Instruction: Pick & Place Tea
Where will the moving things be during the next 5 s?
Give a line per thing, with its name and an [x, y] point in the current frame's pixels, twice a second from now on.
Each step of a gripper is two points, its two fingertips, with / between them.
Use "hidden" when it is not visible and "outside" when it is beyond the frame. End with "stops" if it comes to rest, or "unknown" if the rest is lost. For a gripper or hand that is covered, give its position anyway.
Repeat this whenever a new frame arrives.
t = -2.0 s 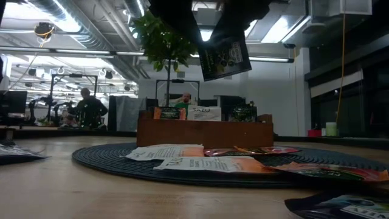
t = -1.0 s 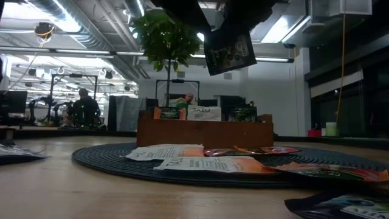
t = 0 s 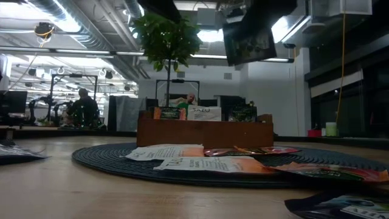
dark tea packet: [249, 41] [263, 22] [257, 4] hidden hidden hidden hidden hidden hidden hidden hidden
robot's left gripper: [179, 22]/[177, 19] [181, 10]/[180, 7] outside outside outside outside outside outside outside outside outside
robot's right gripper: [235, 36]/[235, 36] [250, 9]/[250, 9] outside outside outside outside outside outside outside outside outside

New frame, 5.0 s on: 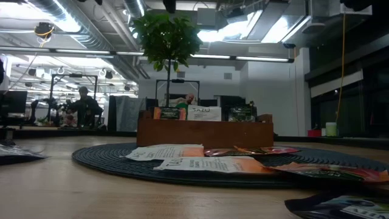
dark tea packet: hidden hidden [228, 16] [229, 16] [229, 16] [230, 12] [233, 10] [246, 35] [255, 63] [251, 79] [242, 94]
robot's left gripper: outside outside [209, 10]/[209, 10] [212, 12]/[212, 12] [212, 12]/[212, 12] [213, 10]/[213, 4] outside [161, 12]/[160, 9] [155, 19]/[155, 19] stops
robot's right gripper: outside outside outside/[232, 4] outside/[233, 1] outside outside outside [252, 18]/[252, 18] [260, 48]/[260, 48] [253, 62]/[253, 62] [245, 81]/[245, 81]

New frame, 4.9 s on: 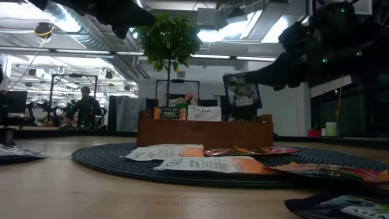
dark tea packet: [242, 92] [241, 101] [241, 109] [241, 114] [242, 115] [241, 116] [240, 118] [240, 117] [240, 116] [240, 113] [243, 106]
robot's right gripper: [246, 78]/[246, 78] [243, 91]/[243, 91] [243, 99]/[243, 99] [244, 102]/[244, 102] [245, 106]/[245, 107] [246, 106]/[245, 106] [246, 101]/[244, 102] [243, 99]/[242, 99] [243, 101]/[243, 101] [240, 89]/[240, 89] [249, 86]/[249, 86]

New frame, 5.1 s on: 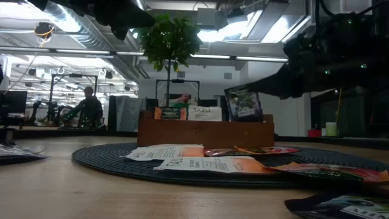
dark tea packet: [244, 105] [242, 113] [242, 115] [237, 120] [239, 122] stops
robot's left gripper: [154, 23]/[154, 22] [155, 22]/[155, 22] [155, 22]/[155, 22] [155, 22]/[155, 22] [155, 22]/[155, 22] [155, 22]/[155, 22] [155, 22]/[155, 21] [153, 19]/[153, 19] [140, 18]/[140, 18] [127, 6]/[127, 5] [125, 9]/[124, 8]
robot's right gripper: [249, 86]/[249, 86] [246, 95]/[246, 95] [246, 98]/[246, 98] [241, 103]/[241, 103] [242, 103]/[241, 104] [242, 79]/[241, 81] [252, 52]/[251, 54] [256, 49]/[256, 49] [275, 42]/[275, 43] [303, 50]/[303, 50] [305, 68]/[304, 68]

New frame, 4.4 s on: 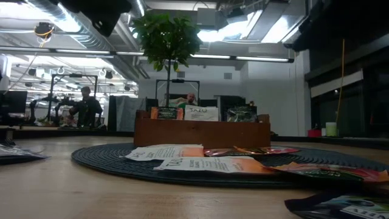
white and orange Tazo tea packet: [214, 165] [214, 165] [214, 165] [214, 165] [214, 165] [214, 165] [217, 165] [220, 165] stops
robot's left gripper: [130, 8]/[129, 8] [125, 8]/[124, 8] [125, 10]/[124, 9] [125, 10]/[124, 9] [132, 44]/[131, 39] [139, 102]/[145, 83] [141, 152]/[154, 135] [149, 146]/[160, 128] [152, 144]/[162, 127] [148, 145]/[153, 131] [145, 146]/[148, 133]
robot's right gripper: [297, 47]/[297, 47] [303, 53]/[302, 54] [304, 84]/[302, 83] [291, 86]/[288, 85] [292, 86]/[285, 84] [290, 84]/[283, 83] stops

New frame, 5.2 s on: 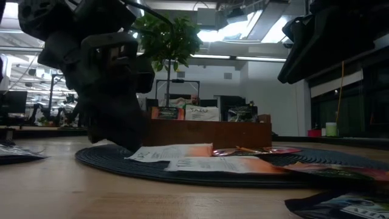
white and orange Tazo tea packet: [173, 152] [177, 153] [182, 153] [183, 153] [183, 153] [183, 153] [183, 153] [183, 150] [184, 146] [184, 142] [184, 141]
white and orange Tazo tea packet: [223, 165] [233, 166] [243, 167] [246, 167] [246, 167] [246, 167] [246, 167] [243, 166] [240, 164] [236, 162] [236, 162]
robot's left gripper: [144, 154]/[148, 142] [151, 154]/[154, 139] [149, 155]/[153, 141] [153, 138]/[155, 121] [158, 132]/[155, 120] [150, 134]/[146, 127] [140, 140]/[136, 135] [147, 136]/[145, 129] [149, 139]/[157, 129] [158, 134]/[168, 120] [162, 144]/[171, 128]
robot's right gripper: [288, 82]/[281, 81] [288, 81]/[281, 80] [288, 81]/[281, 80] [287, 80]/[280, 80] [287, 80]/[280, 79] [244, 68]/[244, 68] [215, 147]/[215, 147] [222, 160]/[222, 160] [219, 166]/[219, 166] stops

